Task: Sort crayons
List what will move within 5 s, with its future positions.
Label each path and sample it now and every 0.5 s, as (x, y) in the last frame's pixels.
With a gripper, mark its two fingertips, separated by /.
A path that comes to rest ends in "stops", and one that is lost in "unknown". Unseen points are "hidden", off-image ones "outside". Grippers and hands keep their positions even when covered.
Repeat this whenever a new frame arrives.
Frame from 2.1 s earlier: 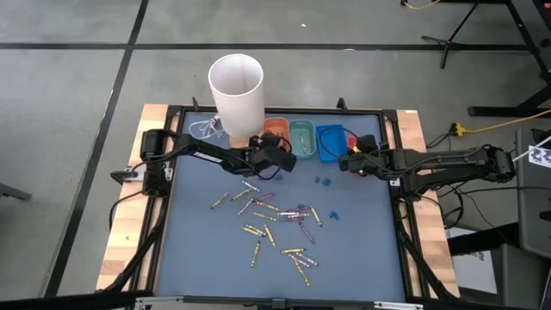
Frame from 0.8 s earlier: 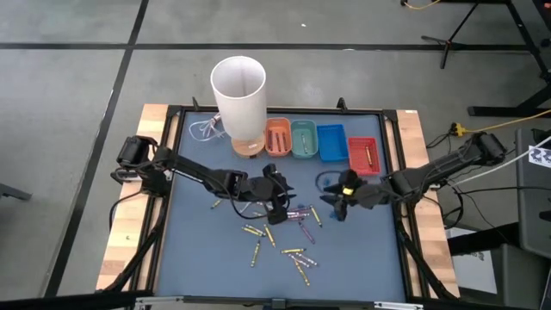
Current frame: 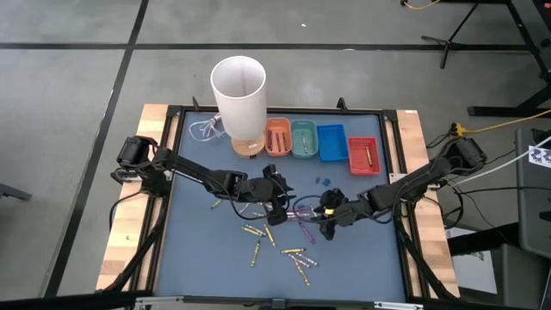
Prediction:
robot's right gripper: (310, 219)/(314, 211) (310, 215)/(314, 207) (312, 215)/(316, 206) (313, 214)/(316, 207) (314, 209)/(314, 208) (315, 208)/(315, 207) (333, 175)/(334, 174) (353, 147)/(354, 146) (357, 144)/(358, 144) (354, 145)/(361, 142) (353, 147)/(360, 143)

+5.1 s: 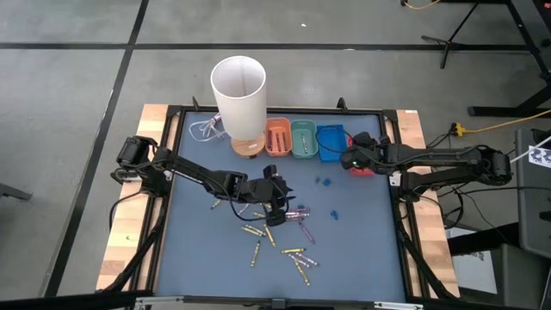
robot's left gripper: (295, 192)/(295, 198) (272, 191)/(273, 196) (267, 196)/(268, 200) (269, 196)/(270, 200) (272, 196)/(272, 196) (289, 167)/(290, 167) (280, 144)/(280, 144) (280, 142)/(280, 142) (280, 137)/(282, 136) (282, 142)/(286, 140) (290, 161)/(293, 161)

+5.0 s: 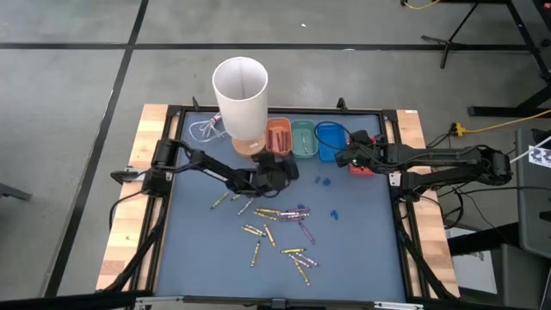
robot's left gripper: (290, 161)/(293, 161) (298, 188)/(301, 191) (285, 179)/(287, 183) (266, 179)/(267, 183) (266, 176)/(268, 179) (267, 179)/(268, 182) (267, 181)/(267, 182) (271, 183)/(271, 183) (290, 187)/(290, 188) (304, 187)/(304, 187) (306, 184)/(307, 185)
robot's right gripper: (346, 145)/(354, 142) (346, 145)/(354, 142) (346, 145)/(354, 142) (346, 145)/(354, 142) (346, 145)/(354, 142) (346, 145)/(354, 142) (341, 147)/(348, 144) (313, 162)/(314, 155) (313, 177)/(312, 169) (311, 182)/(309, 173) (309, 177)/(308, 168)

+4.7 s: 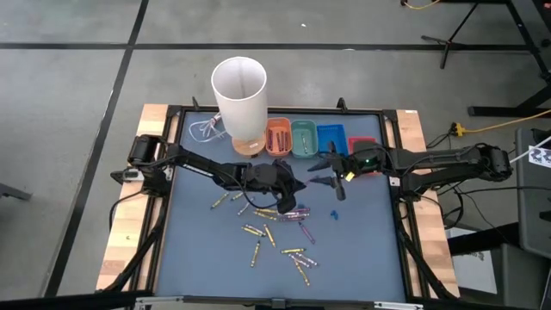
purple crayon: (303, 184) (306, 177) (310, 171) (311, 168) (308, 169) (302, 163) (292, 147) (282, 139) (279, 138) (278, 138) (274, 140)
robot's left gripper: (305, 186)/(305, 187) (307, 181)/(307, 181) (312, 173)/(312, 174) (312, 171)/(313, 172) (312, 171)/(313, 174) (289, 189)/(291, 196) (277, 194)/(279, 201) (272, 193)/(274, 200) (260, 184)/(262, 192) stops
robot's right gripper: (310, 180)/(308, 171) (310, 169)/(310, 161) (313, 169)/(313, 160) (311, 170)/(310, 166) (309, 169)/(308, 167) (303, 165)/(303, 164) (293, 147)/(293, 146) (280, 137)/(281, 136) (280, 133)/(281, 132) stops

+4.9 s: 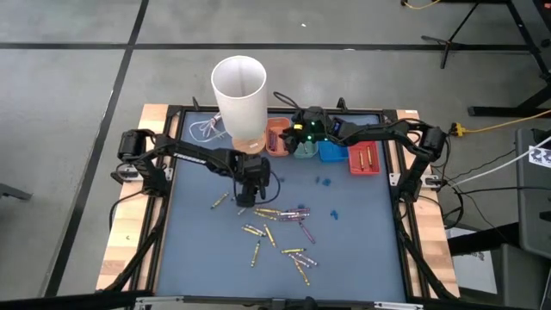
robot's left gripper: (260, 184)/(259, 191) (259, 186)/(257, 193) (258, 188)/(257, 194) (259, 190)/(259, 191) (280, 181)/(280, 181) (293, 153)/(293, 154) (304, 147)/(304, 147) (315, 129)/(315, 129) (313, 127)/(313, 127) (324, 140)/(327, 143) (333, 187)/(333, 192)
robot's right gripper: (280, 136)/(283, 132) (280, 137)/(284, 133) (279, 140)/(282, 136) (293, 138)/(294, 132) (319, 126)/(322, 118) (322, 119)/(326, 111) (322, 119)/(326, 111) (322, 122)/(325, 114) (322, 128)/(325, 120) (322, 139)/(324, 131) (323, 144)/(324, 136)

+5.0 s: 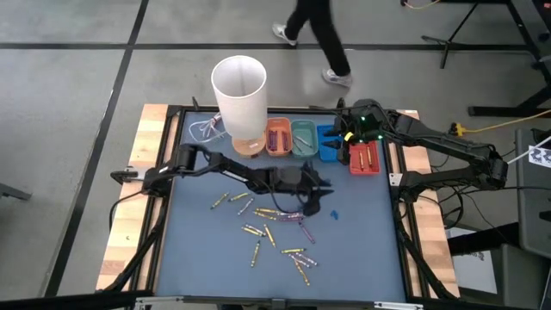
robot's left gripper: (333, 187)/(333, 192) (299, 197)/(300, 201) (257, 205)/(260, 210) (237, 208)/(240, 212) (238, 211)/(240, 214) (241, 212)/(241, 212) (267, 212)/(267, 212) (292, 163)/(293, 163) (300, 149)/(300, 149) (303, 144)/(304, 144) (302, 144)/(306, 145)
robot's right gripper: (323, 144)/(324, 136) (322, 145)/(324, 137) (323, 154)/(324, 146) stops

